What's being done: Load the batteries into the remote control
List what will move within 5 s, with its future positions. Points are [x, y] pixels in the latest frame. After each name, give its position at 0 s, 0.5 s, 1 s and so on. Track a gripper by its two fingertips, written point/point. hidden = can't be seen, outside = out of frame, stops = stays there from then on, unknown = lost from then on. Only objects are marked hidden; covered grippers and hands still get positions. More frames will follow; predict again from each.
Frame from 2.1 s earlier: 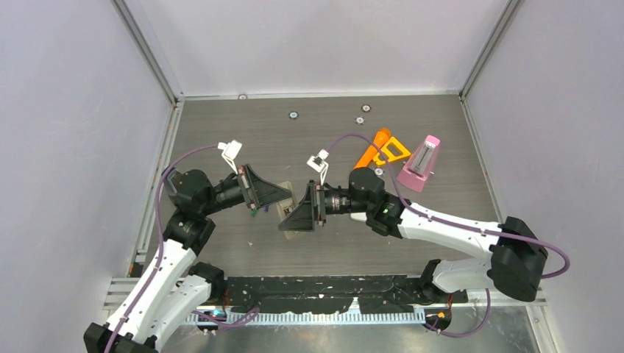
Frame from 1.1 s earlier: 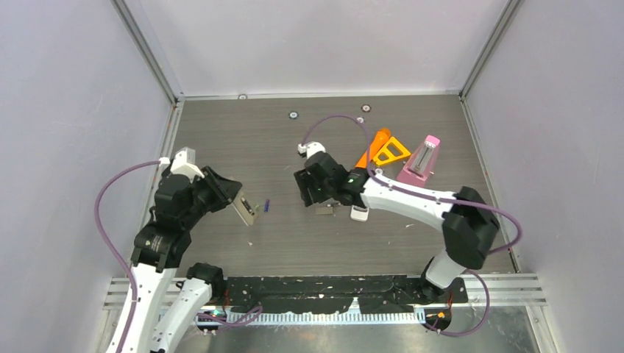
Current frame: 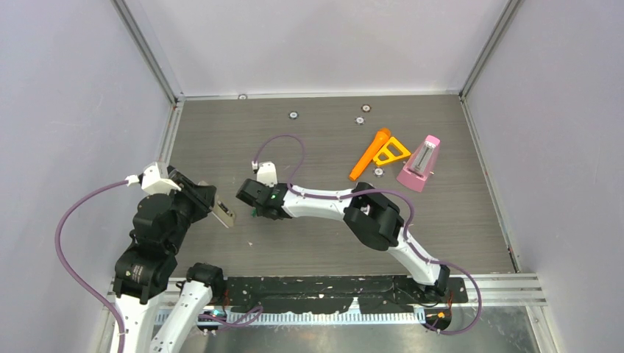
beige remote control: [218, 207] [222, 211] [260, 207] [298, 200] [320, 193] [322, 195] [322, 197] [322, 198] [322, 191] [320, 184] [321, 185]
purple battery: hidden hidden hidden [328, 208] [327, 204] [327, 199] hidden hidden hidden [323, 187] [324, 187]
robot's left gripper: [207, 189]/[212, 186] [212, 192]/[218, 190] [262, 192]/[265, 190] [302, 184]/[303, 183] [321, 175]/[321, 174] [323, 176]/[323, 175] [322, 180]/[322, 179] [322, 180]/[321, 178] [319, 175]/[318, 172] [317, 168]/[314, 165] [317, 169]/[315, 165]
robot's right gripper: [264, 207]/[273, 205] [276, 206]/[278, 206] [318, 198]/[320, 197] [327, 207]/[329, 206] [331, 213]/[333, 212] [331, 207]/[333, 206] [327, 207]/[330, 205] [320, 204]/[333, 198] [336, 200]/[357, 197] [325, 194]/[339, 193] [324, 192]/[335, 193]

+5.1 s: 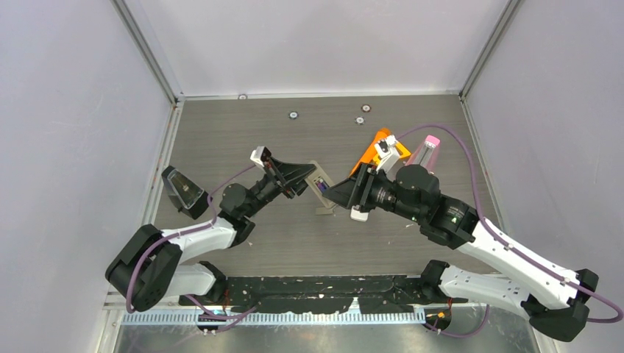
beige remote control: [321, 185] [320, 183] [317, 184] [317, 187] [321, 194] [323, 200] [321, 200] [320, 201] [318, 200] [317, 200] [313, 199]
purple battery: [324, 187] [322, 185] [319, 186] [318, 189] [321, 197] [324, 207] [322, 207] [321, 207] [319, 205] [318, 204] [314, 203]
robot's left gripper: [317, 169]/[315, 165] [317, 168]/[314, 164] [315, 167]/[313, 163] [315, 167]/[313, 163] [322, 176]/[320, 172] [322, 180]/[319, 176] stops
robot's right gripper: [324, 193]/[335, 193] [323, 192]/[330, 193] [318, 195]/[325, 197] [316, 197]/[324, 199] [313, 199]/[323, 202] [312, 198]/[329, 203] [321, 203]/[334, 205] [321, 206]/[329, 207] [316, 205]/[321, 206] [314, 205]/[319, 206] [311, 203]/[316, 206]

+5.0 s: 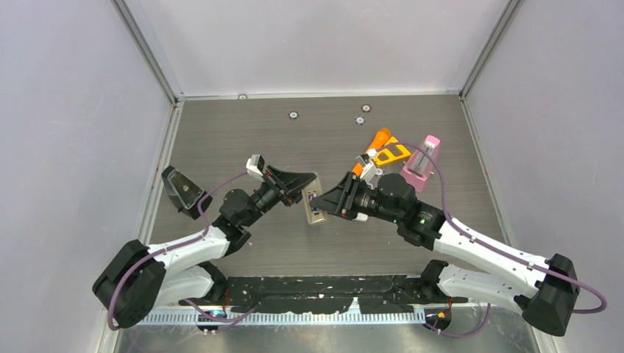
beige remote control: [313, 199] [315, 207] [313, 207] [313, 208] [313, 208] [313, 209] [313, 209] [312, 209] [312, 209] [311, 210] [307, 212]
purple battery: [314, 203] [316, 212] [314, 212] [314, 212] [314, 212] [314, 213] [314, 213] [313, 213] [313, 213] [312, 216] [308, 217]
robot's left gripper: [316, 178]/[315, 175] [318, 185]/[316, 181] [316, 185]/[315, 182] [317, 186]/[316, 183] [317, 188]/[316, 185] stops
robot's right gripper: [311, 203]/[315, 206] [310, 204]/[317, 209] [313, 209]/[324, 212] [312, 217]/[323, 216] [312, 217]/[320, 216] [310, 216]/[320, 215] [310, 219]/[319, 217] [312, 218]/[318, 217] [310, 217]/[316, 217] [310, 214]/[319, 213] [302, 220]/[310, 216]

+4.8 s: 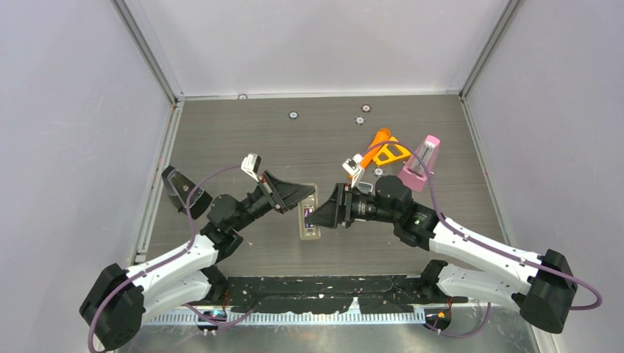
beige remote control: [308, 212] [305, 214] [301, 213] [299, 214] [301, 220] [298, 224] [292, 218] [283, 213] [278, 211] stops
purple battery: [309, 216] [305, 218] [301, 217] [300, 219] [302, 227] [301, 230] [297, 225] [289, 218] [284, 214] stops
robot's left gripper: [314, 188]/[313, 187] [313, 190]/[313, 189] [309, 187]/[308, 186] [300, 190]/[299, 190] [300, 202]/[301, 205] [300, 214]/[301, 216] [297, 209]/[299, 210] [274, 203]/[276, 201] stops
robot's right gripper: [306, 219]/[315, 216] [296, 224]/[302, 219] [291, 230]/[296, 224] [290, 233]/[292, 231] [298, 246]/[299, 243] [298, 250]/[299, 247] [299, 248]/[303, 236] [324, 206]/[338, 201] [327, 221]/[341, 210] [328, 223]/[337, 210] [327, 217]/[334, 205]

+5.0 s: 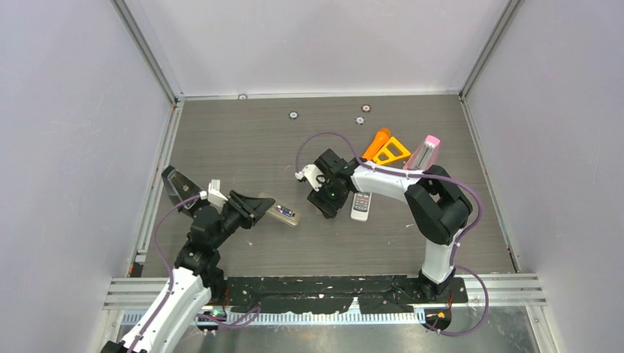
beige remote control: [279, 210] [278, 209] [285, 210] [302, 205] [307, 204] [307, 205] [307, 205] [307, 205] [307, 205] [306, 202] [305, 196]
purple battery: [286, 212] [285, 211] [290, 212] [306, 208] hidden hidden hidden hidden hidden hidden hidden
beige battery cover: hidden [320, 211] [322, 204] [324, 209] [317, 209] [313, 209] [312, 209] [311, 209] hidden [311, 206] [310, 200]
robot's left gripper: [270, 202]/[272, 199] [270, 202]/[271, 198] [276, 202]/[277, 199] [296, 193]/[297, 191] [302, 194]/[304, 193] [302, 193]/[304, 193] [302, 194]/[304, 193] [302, 195]/[304, 194] [302, 195]/[304, 194] [302, 193]/[304, 192] [299, 186]/[299, 184]
robot's right gripper: [327, 217]/[334, 205] [324, 216]/[328, 209] [327, 213]/[332, 207] [330, 218]/[336, 212] [318, 217]/[325, 212] [316, 217]/[323, 212] [315, 216]/[321, 211] [314, 218]/[322, 212] [310, 220]/[324, 210] [309, 214]/[332, 201] [316, 213]/[336, 211]

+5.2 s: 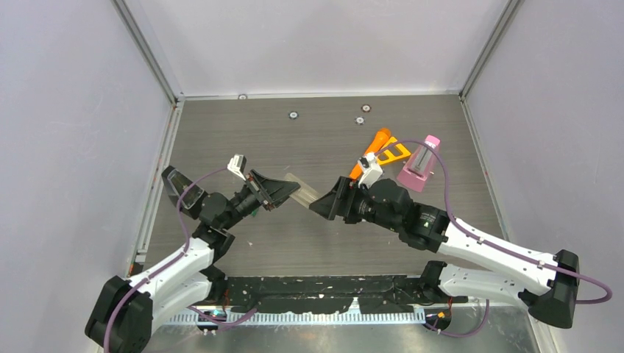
beige remote control: [304, 193] [305, 193] [304, 193] [303, 197] [304, 209] [306, 216] [310, 207] [327, 170] [331, 152] stops
beige battery cover: [309, 198] [310, 198] [309, 198] [308, 203] [308, 216] [309, 223] [312, 214] hidden hidden hidden hidden
robot's left gripper: [298, 185]/[298, 183] [298, 184]/[297, 182] [297, 182]/[295, 180] [296, 183]/[295, 181] [304, 196]/[304, 198] [305, 205]/[304, 208] [305, 192]/[307, 202] [249, 186]/[272, 183] [239, 197]/[263, 193] stops
robot's right gripper: [311, 206]/[329, 207] [310, 201]/[320, 206] [311, 198]/[314, 202] [308, 197]/[318, 204] [316, 214]/[326, 199] [303, 230]/[309, 216] [304, 220]/[308, 215] [322, 172]/[329, 170] [331, 156]/[337, 154] [333, 156]/[339, 154] [323, 164]/[336, 160]

